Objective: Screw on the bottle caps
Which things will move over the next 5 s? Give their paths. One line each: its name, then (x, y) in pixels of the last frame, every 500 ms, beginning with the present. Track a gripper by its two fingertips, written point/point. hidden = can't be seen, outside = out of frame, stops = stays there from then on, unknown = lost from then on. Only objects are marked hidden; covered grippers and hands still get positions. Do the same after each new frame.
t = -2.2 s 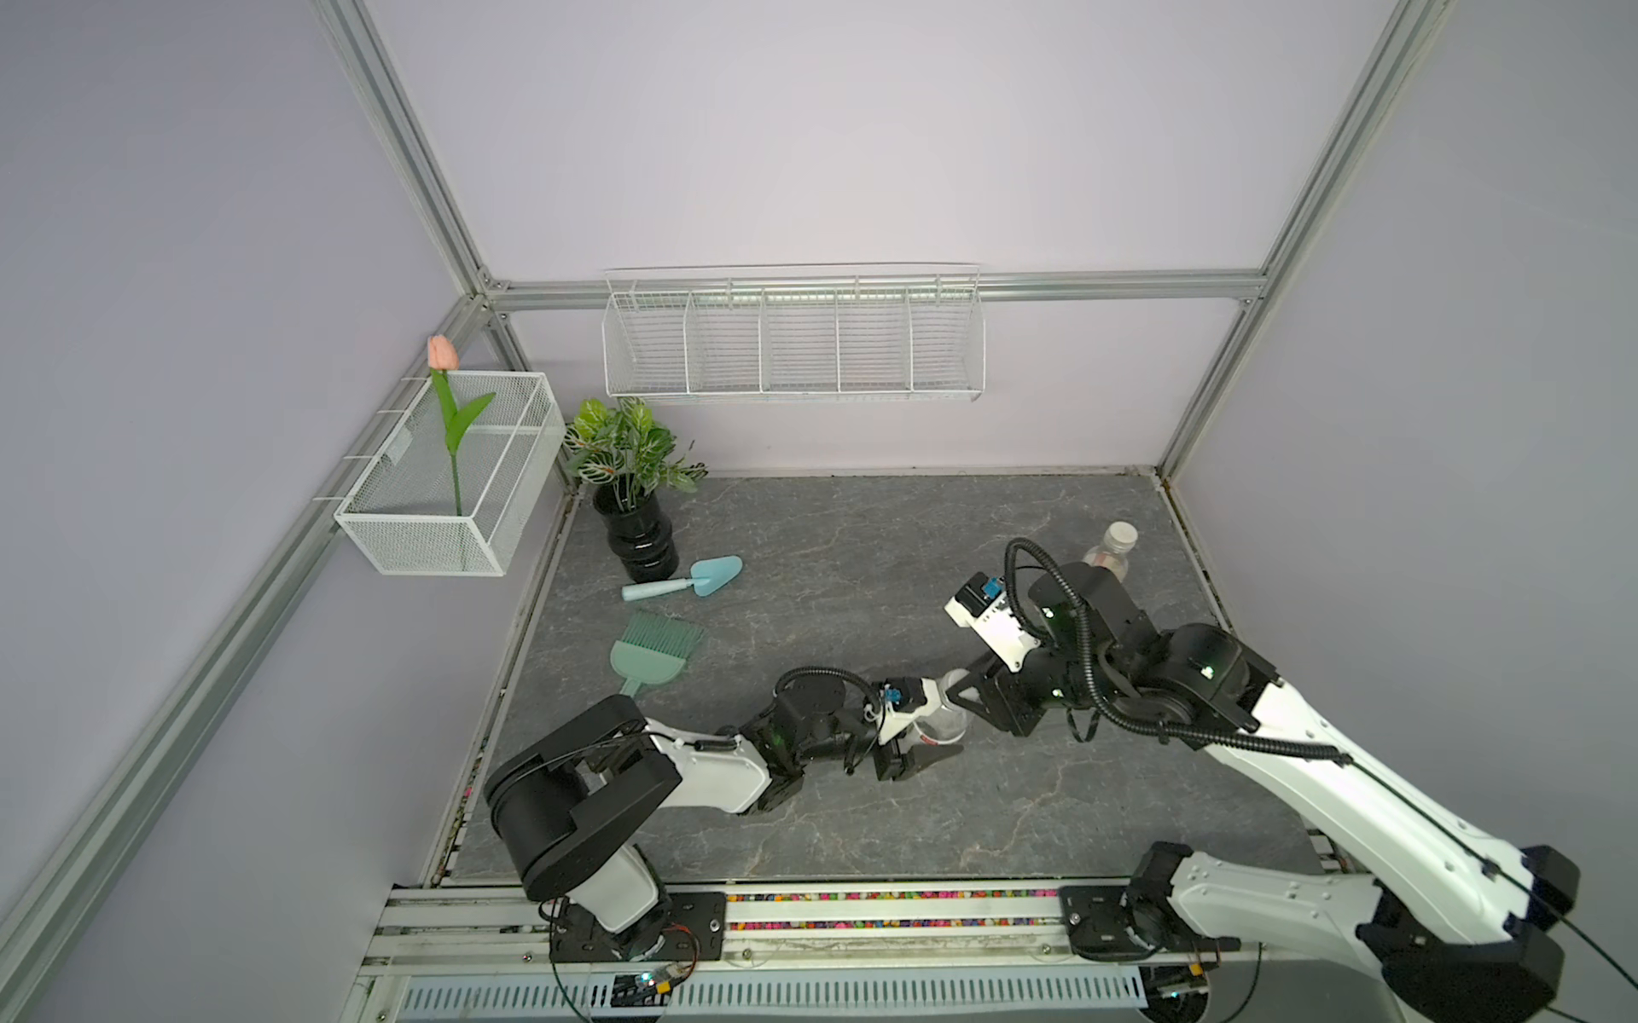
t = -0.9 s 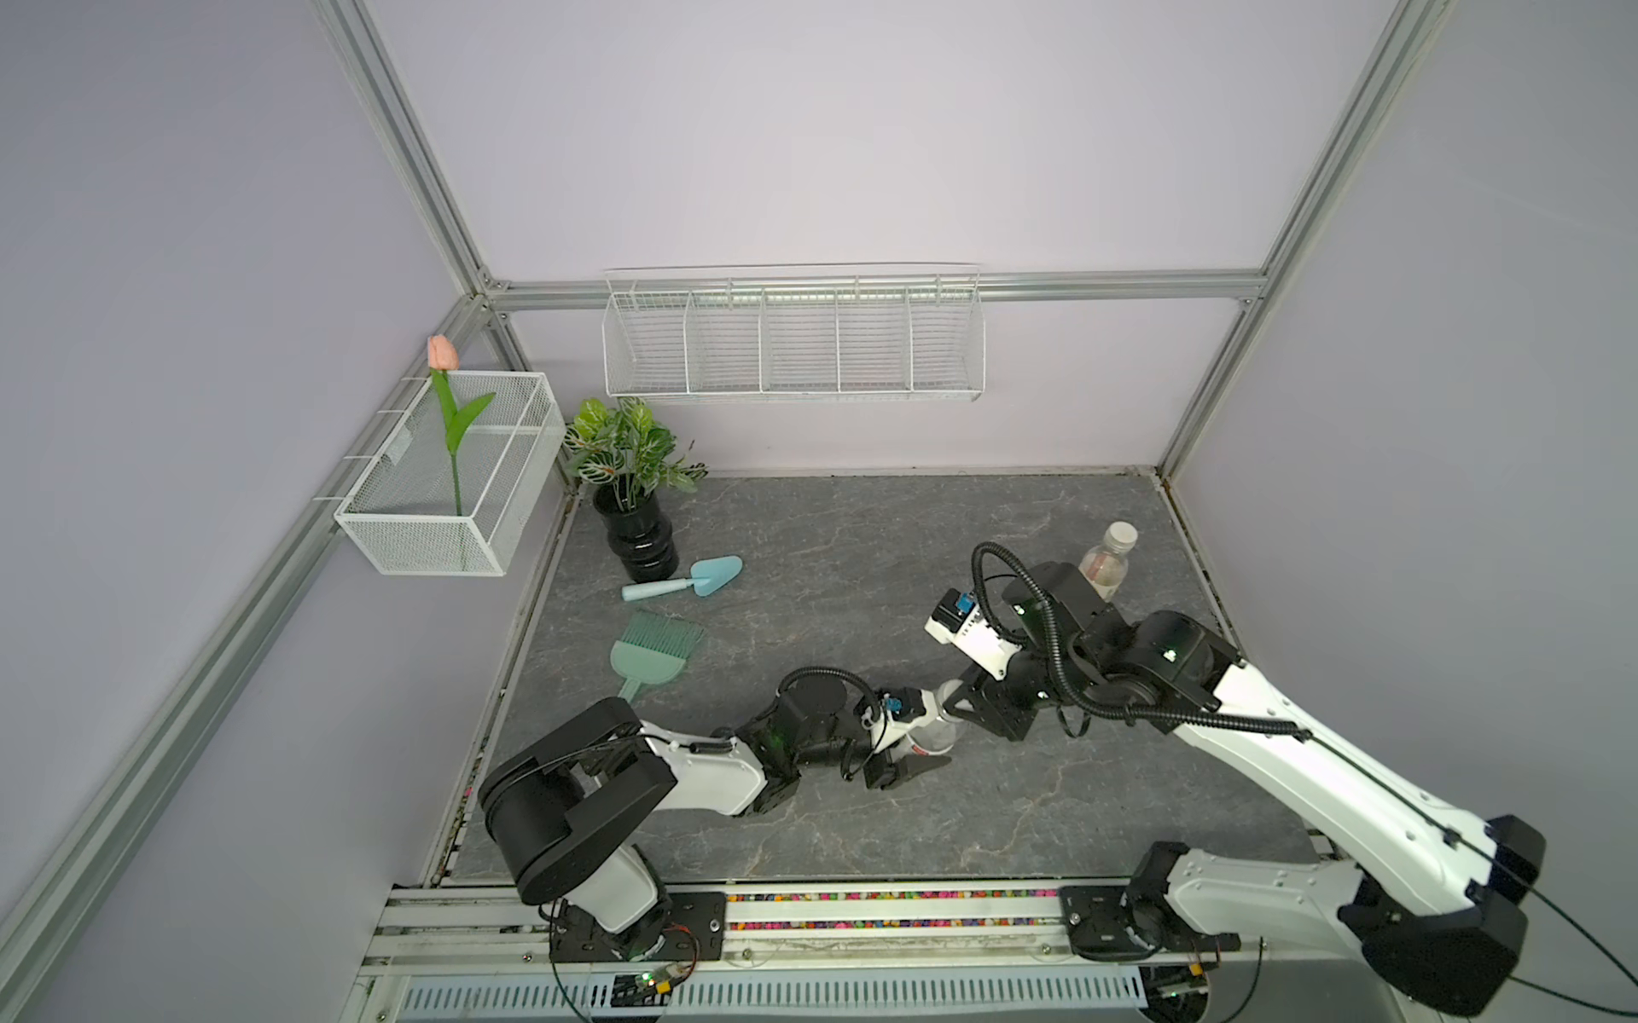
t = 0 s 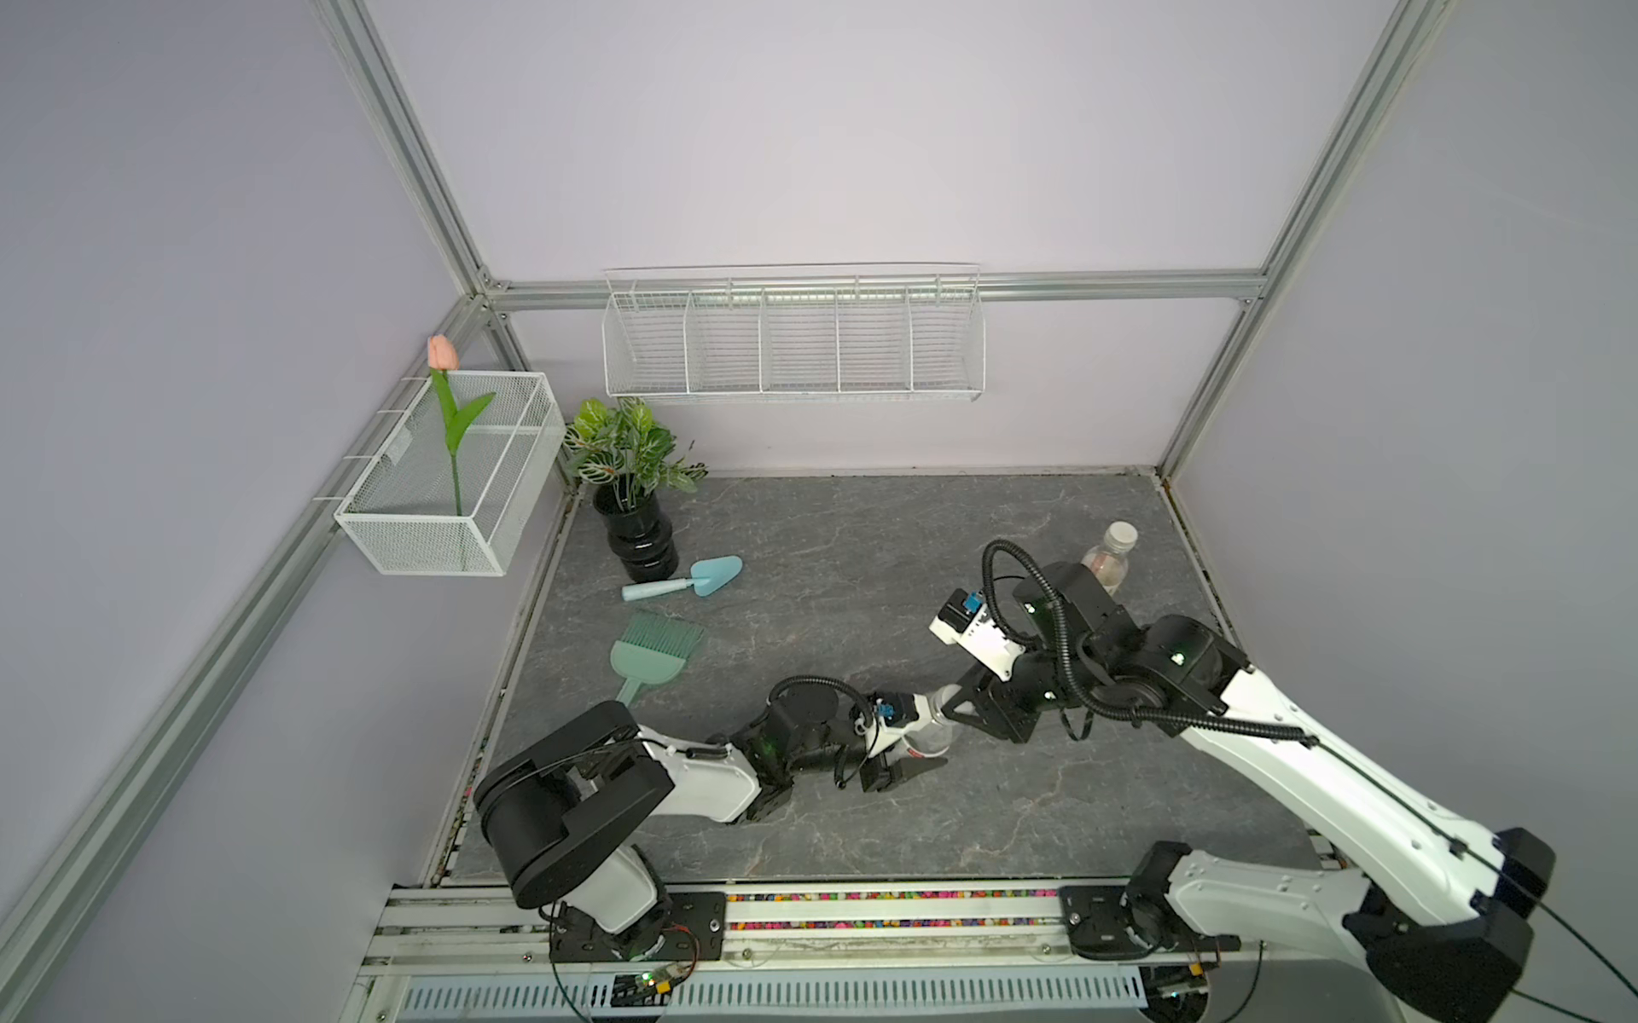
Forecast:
clear bottle with white label: (924, 737) (924, 737) (921, 738) (919, 736) (918, 733) (916, 730) (914, 725) (916, 714) (912, 701) (913, 693) (911, 687)
white bottle cap: (950, 698) (947, 698) (944, 703) (942, 700) (941, 697) (939, 694) (937, 689) (937, 677) (928, 663) (926, 653) (925, 643)
robot's left gripper: (931, 713)/(943, 758) (930, 714)/(942, 759) (928, 719)/(939, 763) (925, 713)/(938, 757) (924, 709)/(938, 752) (920, 711)/(934, 754) (921, 700)/(937, 743) (920, 685)/(938, 728) (919, 677)/(939, 720) stops
robot's right gripper: (947, 710)/(960, 690) (941, 710)/(954, 690) (940, 716)/(955, 696) (936, 709)/(954, 691) (934, 706)/(956, 690) (930, 707)/(954, 692) (930, 714)/(962, 695) (943, 703)/(991, 668) (933, 668)/(978, 632) (924, 674)/(968, 634) (911, 663)/(957, 627)

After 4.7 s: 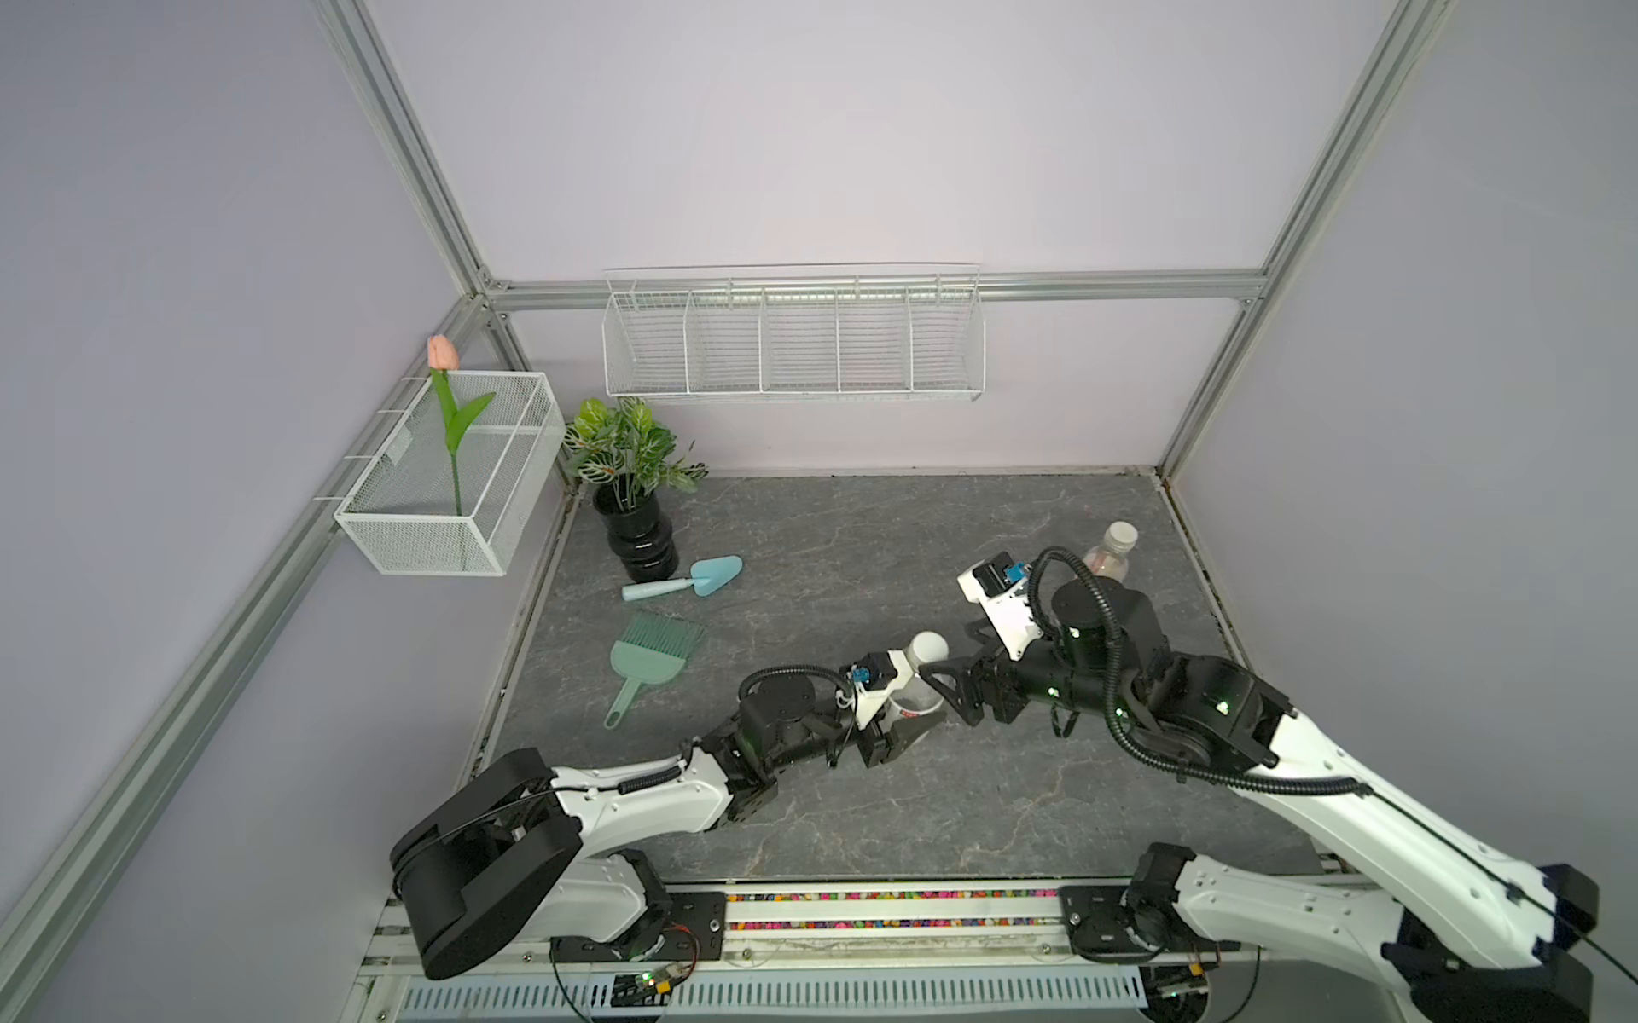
white bottle cap: (926, 650) (924, 639) (926, 642) (926, 642) (925, 642) (929, 642) (931, 644) (934, 648) (935, 651) (941, 661) (948, 681)
robot's left gripper: (921, 671)/(942, 712) (916, 668)/(938, 707) (918, 669)/(940, 708) (918, 669)/(940, 709) (914, 666)/(937, 704) (918, 668)/(940, 707) (916, 671)/(938, 710) (921, 675)/(941, 714) (918, 676)/(939, 715) (923, 686)/(941, 726) (926, 702)/(941, 745)
robot's right gripper: (920, 671)/(965, 632) (902, 651)/(950, 617) (927, 685)/(969, 645) (923, 661)/(969, 626) (886, 628)/(937, 601) (935, 669)/(979, 635) (905, 636)/(956, 614) (924, 651)/(971, 625) (916, 659)/(964, 637) (910, 646)/(957, 621) (942, 714)/(981, 670)

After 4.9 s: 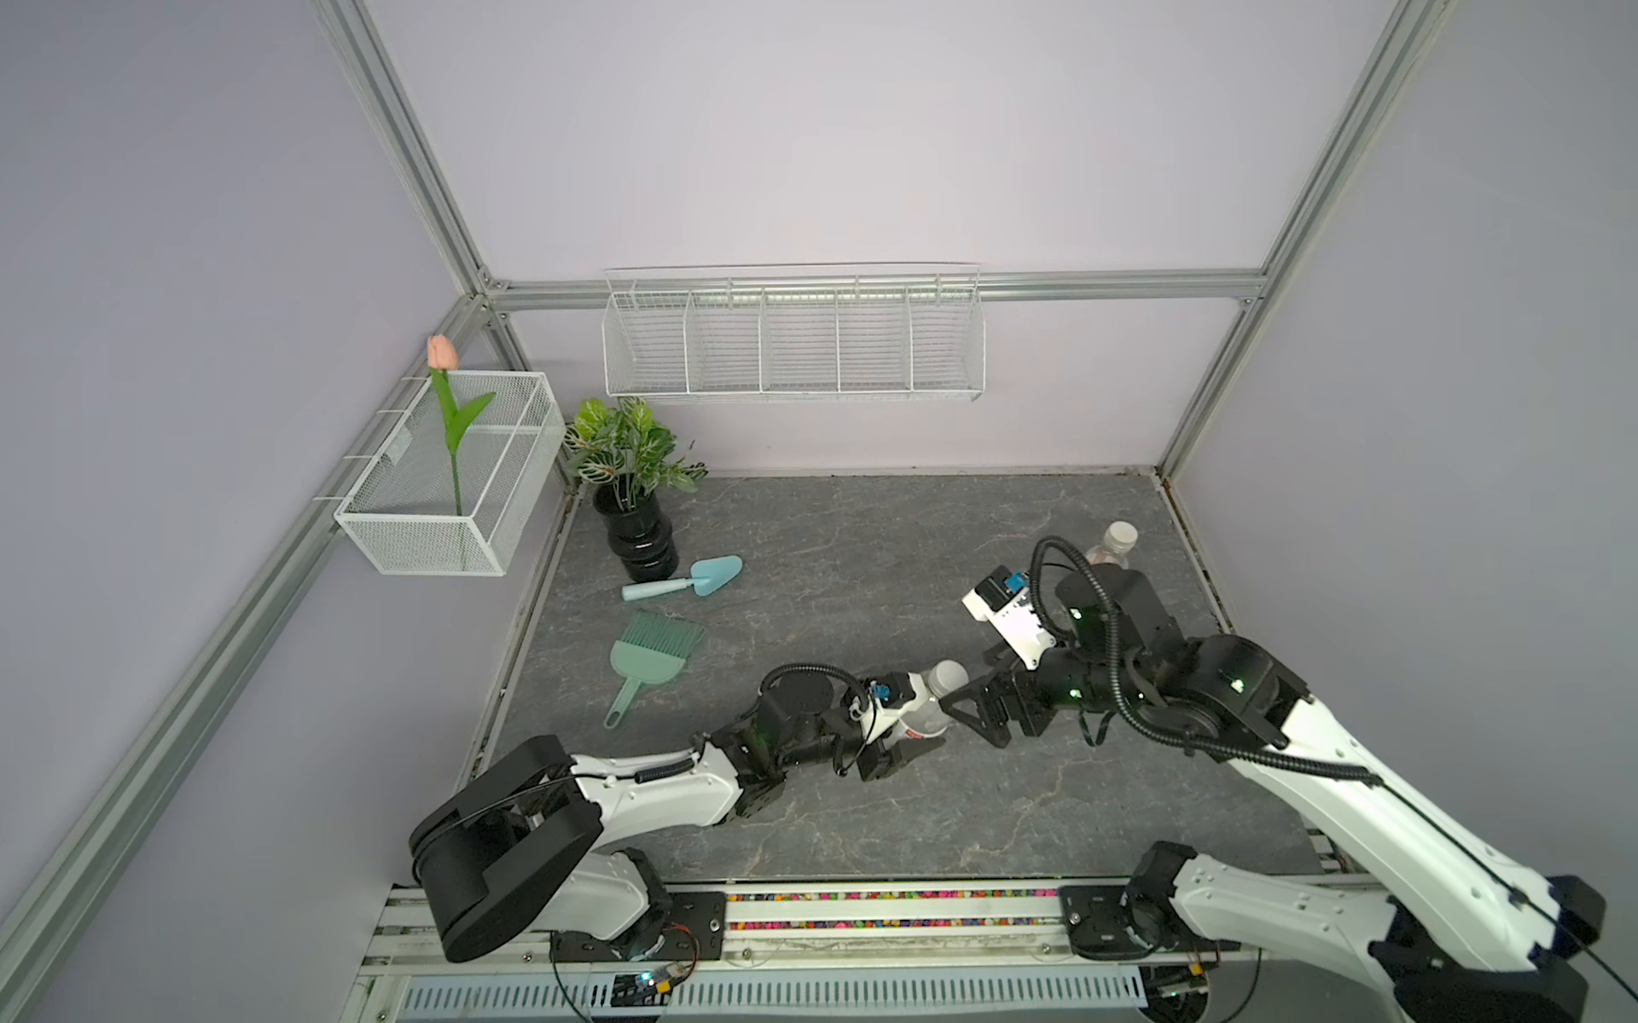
clear bottle with white label: (924, 714) (926, 729) (922, 729) (914, 729) (907, 732) (920, 744) (926, 747) (922, 746) (921, 738) (930, 727) (931, 729)
white bottle cap: (947, 678) (952, 693) (948, 693) (941, 694) (941, 702) (959, 717) (963, 721) (958, 723) (958, 718) (965, 701) (967, 704)
robot's left gripper: (925, 697)/(941, 739) (928, 713)/(939, 757) (928, 713)/(939, 756) (912, 714)/(927, 755) (890, 711)/(906, 751) (926, 720)/(938, 764) (928, 723)/(940, 767) (922, 723)/(934, 766) (905, 716)/(920, 757) (921, 706)/(936, 747) (927, 709)/(941, 751)
robot's right gripper: (942, 704)/(984, 660) (949, 719)/(971, 691) (949, 711)/(967, 693) (933, 704)/(956, 699) (926, 708)/(956, 718) (956, 726)/(995, 708) (960, 726)/(984, 713) (952, 719)/(974, 715) (933, 700)/(962, 721) (967, 710)/(1013, 716) (957, 709)/(994, 718)

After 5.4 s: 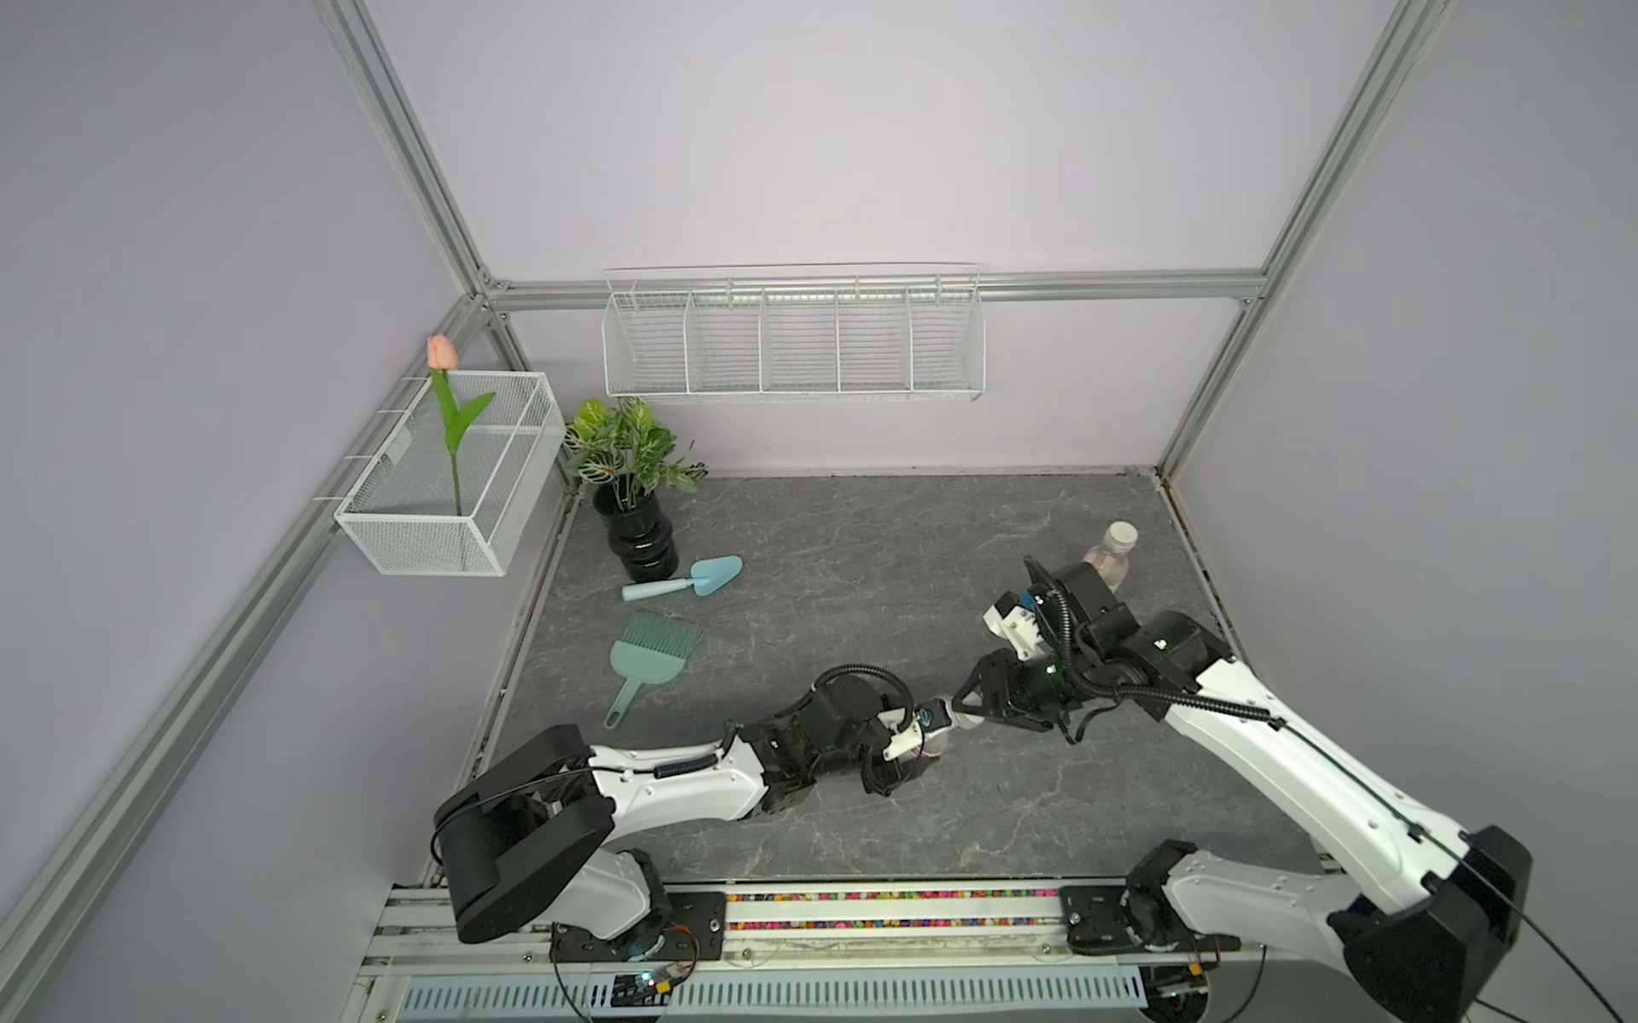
clear bottle with white label: (929, 731) (934, 717) (977, 644) (1012, 597) stops
white bottle cap: (967, 708) (968, 691) (1002, 611) (1027, 559) stops
robot's left gripper: (921, 713)/(935, 755) (918, 702)/(938, 759) (900, 678)/(934, 747) (845, 659)/(895, 713) (837, 663)/(887, 715) (807, 638)/(866, 680) (719, 623)/(793, 633) (644, 625)/(712, 627) (669, 590)/(732, 594) (638, 600)/(704, 598) (625, 611)/(688, 603)
robot's right gripper: (953, 707)/(980, 715) (952, 695)/(976, 701) (993, 604)/(1021, 606) (1013, 561)/(1040, 562) (1005, 565)/(1043, 565) (1004, 567)/(1057, 566) (1050, 620)/(1114, 614) (1067, 639)/(1128, 639) (1063, 620)/(1121, 619) stops

